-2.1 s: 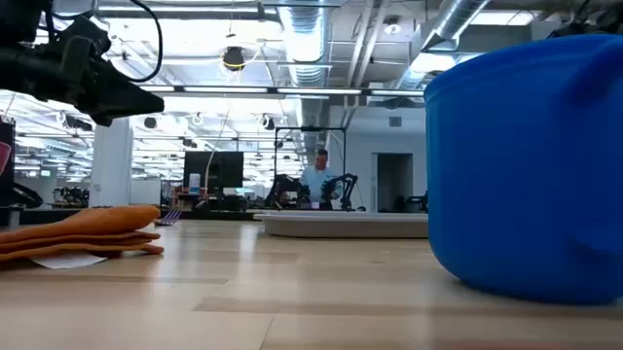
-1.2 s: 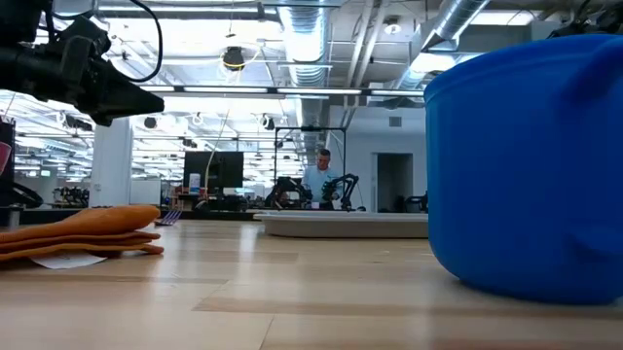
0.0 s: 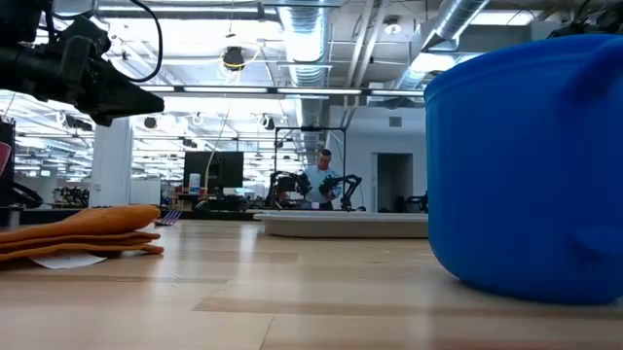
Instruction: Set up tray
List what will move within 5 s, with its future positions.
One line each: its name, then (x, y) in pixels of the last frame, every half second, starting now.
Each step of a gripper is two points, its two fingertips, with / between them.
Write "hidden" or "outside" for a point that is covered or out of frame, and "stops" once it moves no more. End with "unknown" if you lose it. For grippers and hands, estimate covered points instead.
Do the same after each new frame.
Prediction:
robot's left gripper: (163, 108)/(163, 105) (163, 108)/(163, 105) (163, 108)/(163, 105) (163, 108)/(163, 105) (164, 105)/(163, 105) (166, 91)/(166, 89) (166, 91)/(166, 87) (166, 90)/(166, 87) (166, 88)/(167, 83) (139, 106)/(144, 103) (153, 112)/(157, 108)
robot's right gripper: (483, 95)/(478, 101) (483, 95)/(478, 101) (483, 95)/(478, 101) (483, 95)/(478, 101) (483, 95)/(478, 101) (483, 95)/(478, 101) (483, 95)/(478, 101) (483, 95)/(478, 101) (483, 95)/(478, 101) (480, 92)/(476, 97) (481, 68)/(477, 78)

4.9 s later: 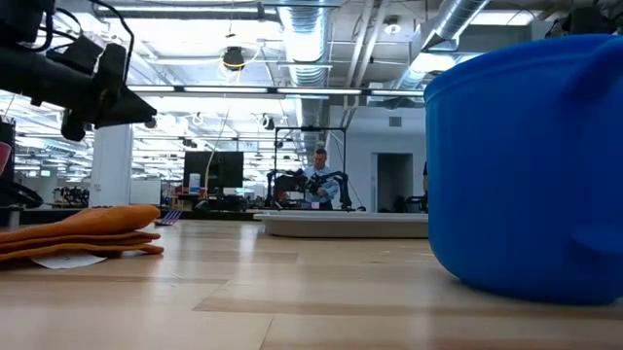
blue mug: (547, 169) (547, 169) (547, 169) (552, 170) (556, 170) (558, 171) (549, 177) (517, 150) (470, 103) (452, 131) (448, 183)
robot's left gripper: (152, 116)/(156, 112) (163, 32)/(164, 27) (196, 17)/(200, 11) (197, 42)/(201, 34) (196, 47)/(200, 39) (196, 50)/(200, 41) (195, 51)/(199, 43) (195, 49)/(200, 42) (195, 51)/(199, 43) (194, 57)/(198, 49) (193, 57)/(198, 49)
robot's right gripper: (480, 71)/(477, 80) outside/(484, 12) outside outside outside outside/(567, 149) outside/(573, 193) (512, 78)/(508, 79) (457, 61)/(457, 61) (446, 137)/(446, 137) (440, 197)/(441, 197)

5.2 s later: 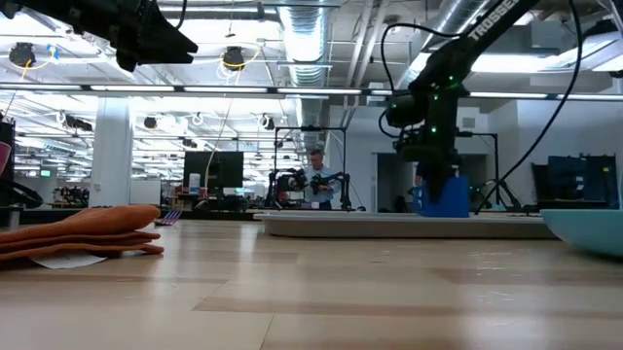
teal plate: (602, 231) (602, 231) (602, 231) (602, 231) (602, 231) (602, 231) (602, 231) (602, 231) (602, 231) (601, 230) (574, 222)
robot's left gripper: (193, 57)/(198, 49) (193, 57)/(198, 49) (193, 57)/(198, 49) (193, 60)/(198, 51) (209, 74)/(210, 59) (228, 56)/(229, 45) (225, 64)/(226, 54) (237, 78)/(239, 68) (250, 63)/(250, 51) stops
robot's right gripper: (432, 202)/(432, 202) (433, 192)/(437, 192) (442, 183)/(447, 183) (428, 116)/(433, 119) (440, 44)/(441, 52) (462, 35)/(460, 47) (568, 126)/(564, 130) outside/(615, 169) outside outside outside

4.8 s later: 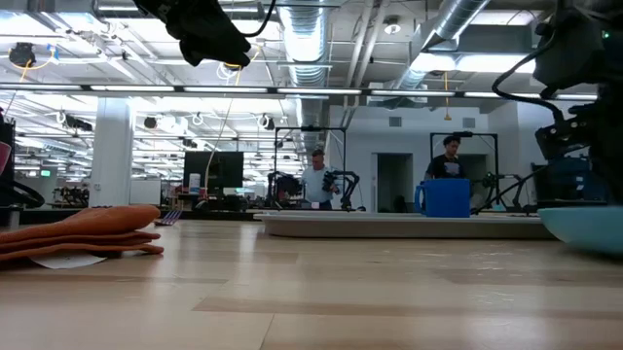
teal plate: (601, 228) (535, 213) (470, 198) (415, 187) (405, 195) (392, 201) (376, 207) (364, 211) stops
robot's left gripper: (252, 60)/(252, 49) (252, 60)/(252, 49) (252, 60)/(252, 49) (252, 60)/(252, 49) (251, 61)/(252, 50) (251, 62)/(251, 51) (248, 66)/(248, 56) (239, 77)/(240, 66) (154, 124)/(154, 110) (42, 77)/(41, 54) outside
robot's right gripper: outside outside (512, 175)/(512, 175) (472, 181)/(473, 181) (468, 188)/(468, 188) (462, 211)/(464, 212) (444, 208)/(454, 213) (413, 124)/(422, 136) (419, 98)/(425, 107) (407, 137)/(412, 139) (379, 104)/(385, 107)

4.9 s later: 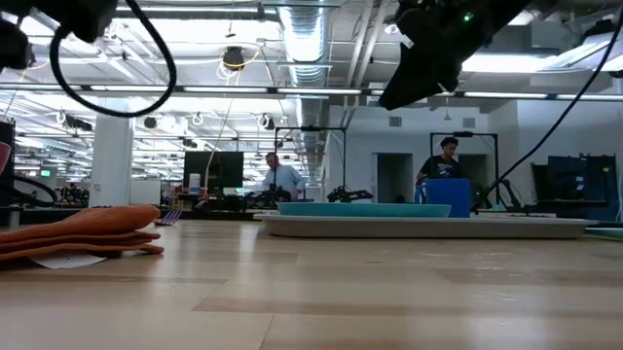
pink bowl: (3, 158) (3, 158) (3, 158) (27, 155) (148, 137) (268, 119) (343, 126) (350, 170) (356, 183) stops
robot's left gripper: outside outside outside outside (50, 62)/(50, 62) (289, 95)/(289, 95) (345, 150)/(345, 150) (353, 174)/(353, 174) (362, 157)/(361, 161) (310, 94)/(308, 93) (231, 68)/(230, 68)
robot's right gripper: (381, 104)/(386, 107) (368, 94)/(374, 97) (367, 93)/(373, 96) (366, 93)/(373, 97) (369, 87)/(373, 91) (427, 104)/(429, 106) (472, 114)/(477, 114) (479, 110)/(483, 111) (480, 111)/(483, 111) (480, 113)/(484, 114) (486, 120)/(490, 121)

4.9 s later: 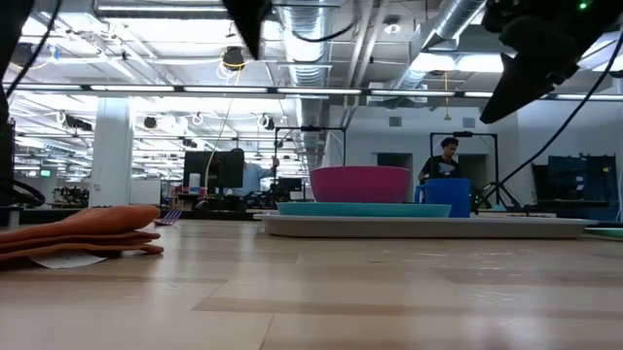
teal plate: (364, 211) (364, 211) (369, 211) (376, 211) (382, 211) (387, 211) (443, 213) (460, 213) stops
pink bowl: (360, 186) (360, 186) (363, 186) (368, 186) (371, 186) (373, 187) (409, 189) (426, 190) (433, 190) (440, 190) (441, 190)
robot's left gripper: (254, 63)/(252, 62) (256, 139)/(256, 139) (276, 198)/(276, 198) (294, 199)/(294, 199) (277, 209)/(277, 209) (309, 223)/(309, 223) (390, 227)/(390, 227) (378, 182)/(378, 182) (387, 177)/(387, 177) (397, 170)/(397, 170) (374, 175)/(374, 175)

